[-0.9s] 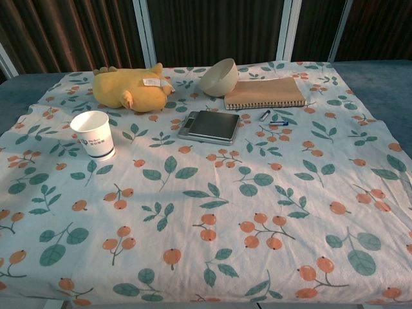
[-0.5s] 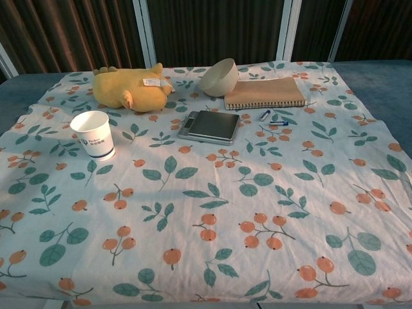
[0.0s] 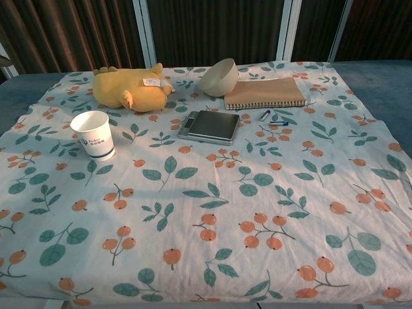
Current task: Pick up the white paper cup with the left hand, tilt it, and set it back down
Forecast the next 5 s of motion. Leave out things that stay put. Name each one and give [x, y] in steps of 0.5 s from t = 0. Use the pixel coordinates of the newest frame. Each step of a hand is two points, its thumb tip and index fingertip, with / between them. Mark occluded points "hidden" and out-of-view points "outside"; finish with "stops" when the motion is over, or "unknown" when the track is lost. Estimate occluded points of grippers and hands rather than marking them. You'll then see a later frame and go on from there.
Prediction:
white paper cup: [95, 135] [95, 135] [95, 135] [95, 136] [99, 137] [109, 133] [129, 135] [112, 148] [100, 158] stops
left robot hand: [0, 109]/[13, 64] [63, 127]/[102, 75] [94, 138]/[135, 100] [87, 143]/[126, 115] [86, 142]/[116, 124] [100, 140]/[121, 116] [120, 146]/[135, 120] [108, 161]/[129, 120] [89, 148]/[120, 107] [87, 166]/[134, 130] [96, 172]/[145, 140]

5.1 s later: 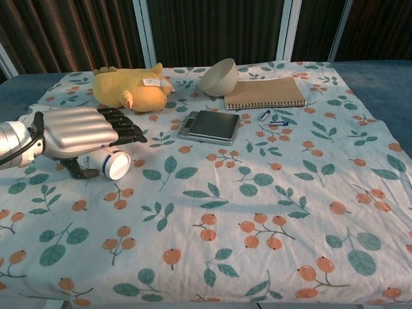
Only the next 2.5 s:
white paper cup: [102, 157] [103, 154] [111, 136] [100, 113] [87, 121] [89, 135]
left robot hand: [99, 173]/[147, 141] [100, 167]/[130, 151] [112, 146]/[134, 119] [99, 114]/[101, 86] [85, 119]/[82, 93] [84, 124]/[83, 97]

